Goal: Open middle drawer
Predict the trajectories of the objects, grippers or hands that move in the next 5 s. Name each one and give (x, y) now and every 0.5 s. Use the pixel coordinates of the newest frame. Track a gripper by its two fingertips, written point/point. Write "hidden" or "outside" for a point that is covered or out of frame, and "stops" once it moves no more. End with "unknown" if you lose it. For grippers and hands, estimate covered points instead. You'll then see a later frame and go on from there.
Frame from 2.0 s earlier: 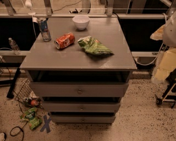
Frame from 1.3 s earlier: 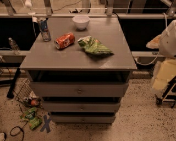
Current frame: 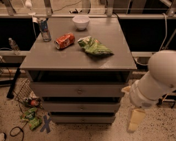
robot gripper: (122, 90)/(130, 132) (113, 98)/(120, 135) (111, 101)/(116, 137) (108, 102)/(111, 135) (104, 102)/(105, 131) (104, 102)/(105, 131) (105, 102)/(106, 130) (104, 100)/(104, 127) (101, 97)/(100, 122) (100, 98)/(99, 119) (99, 99)/(98, 116)

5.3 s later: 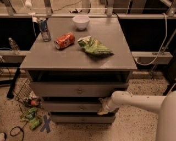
grey wooden drawer: (81, 105) (81, 107) (81, 109) (81, 110) (81, 111) (81, 111) (81, 113) (81, 113) (80, 115) (80, 117) (80, 119)
robot gripper: (99, 99)/(98, 113) (99, 103)/(98, 113) (99, 107)/(99, 115) (99, 110)/(99, 118) (100, 111)/(99, 119) (100, 111)/(99, 120) (100, 114)/(100, 124) (100, 115)/(100, 124) (100, 118)/(100, 129) (101, 123)/(100, 134) (101, 126)/(101, 137)

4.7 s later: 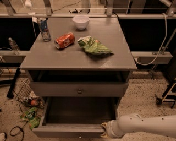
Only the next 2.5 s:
robot gripper: (101, 125)/(101, 136) (102, 127)/(101, 138) (102, 129)/(101, 140) (102, 129)/(101, 140) (102, 129)/(102, 140) (102, 129)/(103, 140)

